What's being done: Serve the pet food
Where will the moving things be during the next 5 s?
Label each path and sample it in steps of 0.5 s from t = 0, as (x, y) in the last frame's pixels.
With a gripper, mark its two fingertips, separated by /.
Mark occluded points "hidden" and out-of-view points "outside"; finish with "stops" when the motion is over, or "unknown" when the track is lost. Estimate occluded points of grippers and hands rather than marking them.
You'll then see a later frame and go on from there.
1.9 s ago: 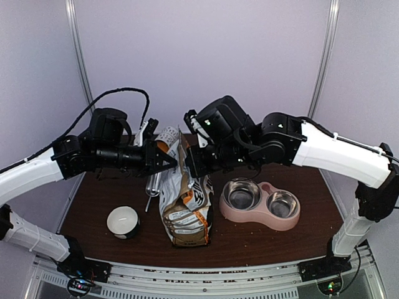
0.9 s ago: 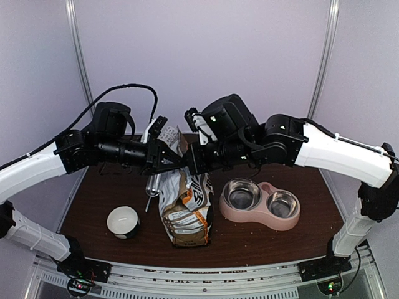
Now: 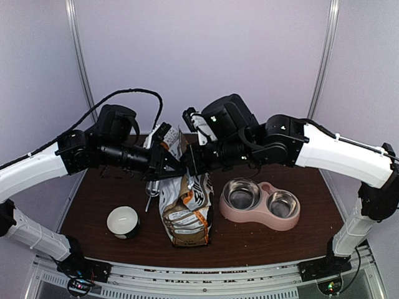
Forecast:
robot's left gripper: (184, 172)/(186, 170) (181, 168)/(181, 168) (174, 165)/(174, 165) (173, 157)/(180, 152) (172, 161)/(181, 156) (174, 162)/(180, 159) (174, 162)/(180, 159) (173, 157)/(180, 153) (178, 157)/(182, 154) stops
robot's right gripper: (180, 161)/(180, 161) (179, 160)/(179, 160) (185, 161)/(185, 161) (176, 160)/(181, 159) (189, 155)/(198, 154) (184, 167)/(190, 167) (183, 164)/(183, 164) stops

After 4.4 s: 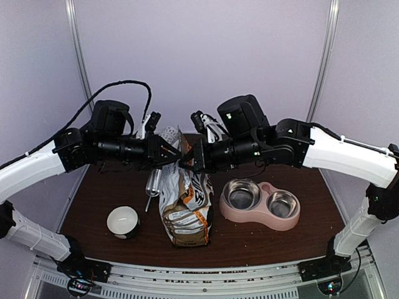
robot's left gripper: (177, 158)/(181, 156) (179, 158)/(181, 156) (185, 159)/(185, 159) (182, 160)/(182, 160) (179, 161)/(183, 158) (164, 160)/(175, 155) (151, 143)/(164, 138) (156, 140)/(166, 139) (154, 143)/(163, 143) stops
robot's right gripper: (180, 163)/(180, 163) (180, 163)/(180, 163) (182, 164)/(182, 164) (190, 168)/(190, 168) (185, 166)/(185, 166) (170, 164)/(170, 164) (190, 133)/(203, 135) (196, 149)/(204, 150) (187, 158)/(194, 158) (182, 165)/(188, 165) (181, 164)/(187, 164)

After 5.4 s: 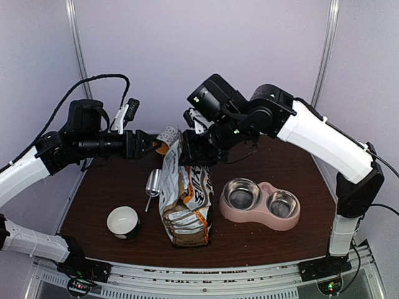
robot's left gripper: (151, 143)/(161, 143) (151, 143)/(161, 144) (158, 154)/(167, 153) (167, 163)/(173, 161) (173, 172)/(177, 170) (182, 174)/(183, 173) (183, 173)/(186, 171) (187, 171)/(187, 171) (186, 169)/(186, 169) (183, 167)/(183, 167) (176, 152)/(176, 152)
robot's right gripper: (181, 161)/(186, 161) (182, 160)/(182, 160) (174, 162)/(174, 162) (170, 163)/(170, 163) (173, 162)/(173, 162) (178, 165)/(178, 165) (181, 165)/(181, 165) (184, 165)/(184, 165) (186, 164)/(186, 164) stops

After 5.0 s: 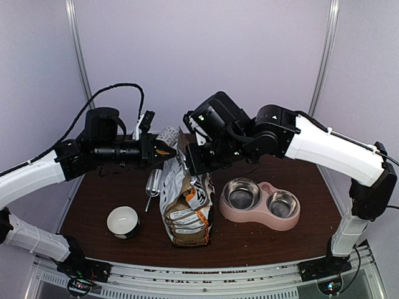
robot's left gripper: (176, 152)/(176, 152) (178, 151)/(182, 148) (177, 164)/(181, 161) (181, 162)/(186, 159) (185, 162)/(185, 162) (183, 162)/(183, 162) (181, 162)/(181, 162) stops

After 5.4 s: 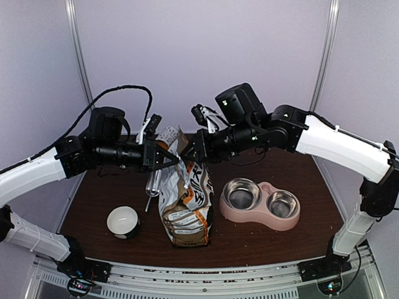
robot's left gripper: (178, 161)/(178, 161) (178, 161)/(178, 161) (178, 161)/(178, 161) (178, 161)/(178, 161) (177, 160)/(177, 160) (173, 156)/(173, 156) (170, 156)/(170, 156) (157, 126)/(169, 123) (165, 137)/(182, 135) (166, 147)/(183, 147) (157, 151)/(169, 151)
robot's right gripper: (181, 156)/(186, 157) (178, 155)/(182, 156) (179, 166)/(183, 166) (177, 166)/(178, 166) (183, 165)/(183, 165) (197, 168)/(197, 168) (200, 160)/(200, 160) (200, 145)/(219, 145) (187, 141)/(207, 140) (196, 150)/(203, 148) (222, 154)/(226, 153)

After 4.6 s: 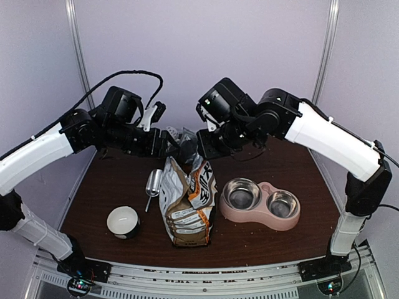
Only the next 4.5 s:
robot's left gripper: (165, 149)/(179, 149) (156, 150)/(168, 150) (158, 134)/(177, 134) (168, 148)/(183, 151) (165, 148)/(165, 148) (158, 138)/(170, 139) (130, 132)/(151, 132) (119, 170)/(137, 167) (135, 180)/(149, 177) (145, 183)/(152, 182)
robot's right gripper: (201, 150)/(206, 149) (223, 153)/(228, 152) (211, 135)/(229, 133) (191, 149)/(211, 145) (214, 153)/(225, 150) (212, 148)/(229, 144) (241, 127)/(265, 127) (250, 152)/(270, 155) (248, 155)/(266, 160) (247, 155)/(265, 160)

